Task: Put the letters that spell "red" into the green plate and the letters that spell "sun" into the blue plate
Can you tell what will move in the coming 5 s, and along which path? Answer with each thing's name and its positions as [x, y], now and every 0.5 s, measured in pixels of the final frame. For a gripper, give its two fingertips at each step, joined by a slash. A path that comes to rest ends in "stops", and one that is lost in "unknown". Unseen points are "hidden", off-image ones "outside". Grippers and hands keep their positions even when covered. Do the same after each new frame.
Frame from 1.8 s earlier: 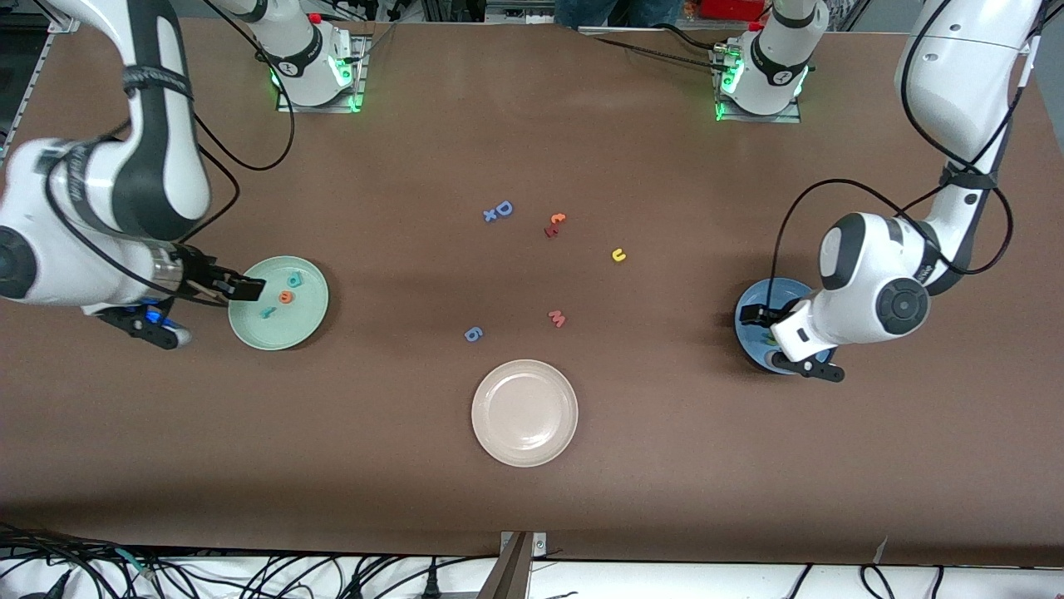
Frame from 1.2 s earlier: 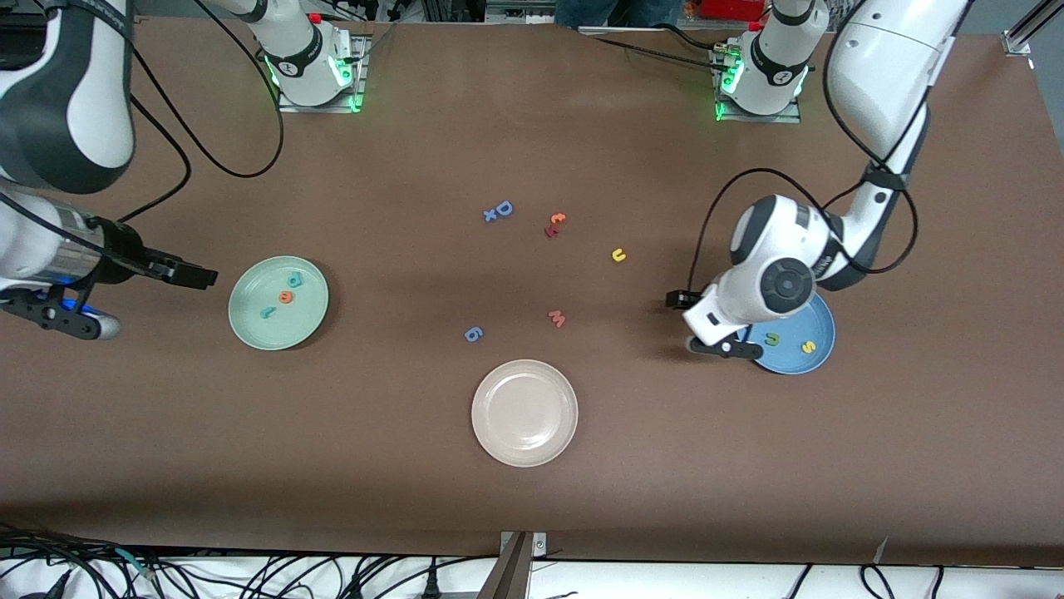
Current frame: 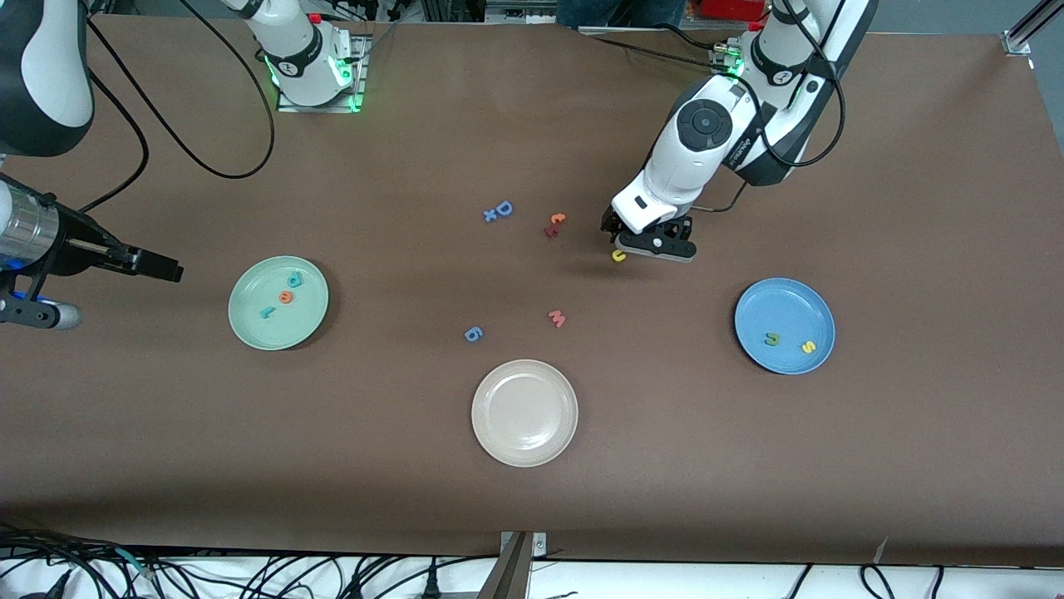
robot's left gripper: [614, 239]/[659, 247] [611, 235]/[654, 244] [604, 224]/[645, 235] [599, 228]/[639, 239] [598, 239]/[637, 251] [600, 243]/[639, 254] [599, 246]/[637, 257] [604, 250]/[633, 258] stops

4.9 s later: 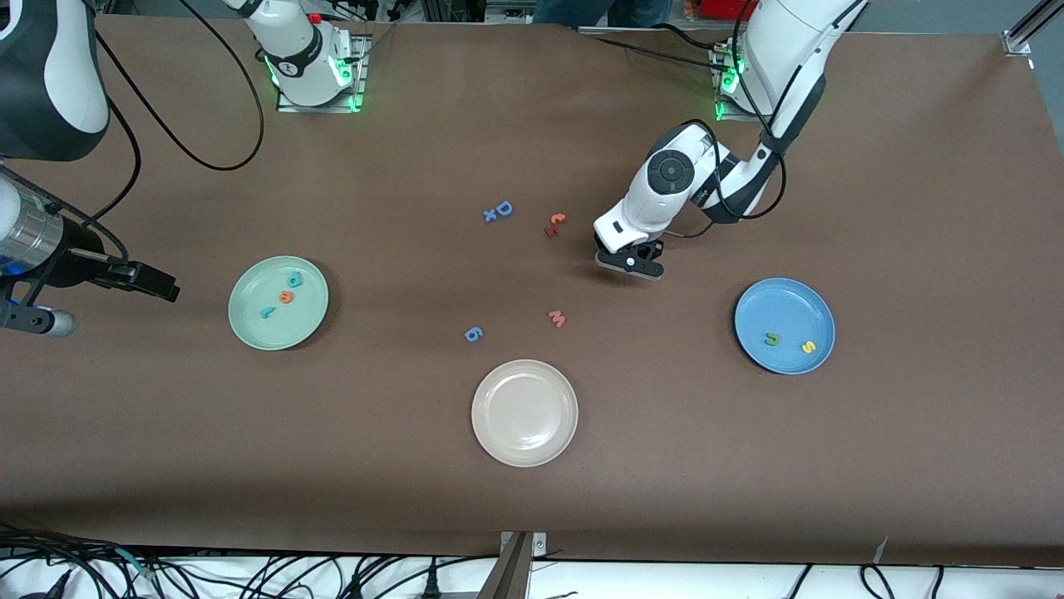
robot's left gripper: [610, 254]/[627, 258] [611, 254]/[626, 258] [611, 254]/[626, 258] [611, 257]/[625, 261] [614, 260]/[627, 263] [621, 273]/[635, 276] [672, 297]/[686, 301] [743, 310]/[758, 315] [792, 319]/[807, 326] [806, 331]/[821, 339] [791, 329]/[832, 348]

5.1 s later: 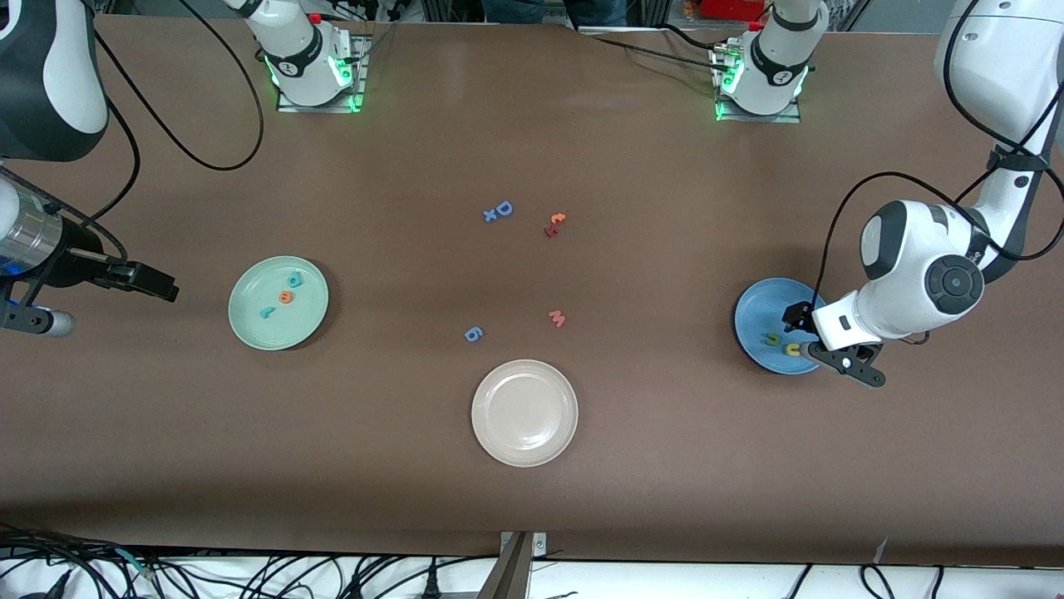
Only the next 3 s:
robot's left gripper: [790, 328]/[833, 349] [776, 333]/[824, 346] [782, 321]/[835, 328] [821, 256]/[884, 260] [887, 221]/[951, 217] [915, 216]/[984, 217] [903, 213]/[971, 219]

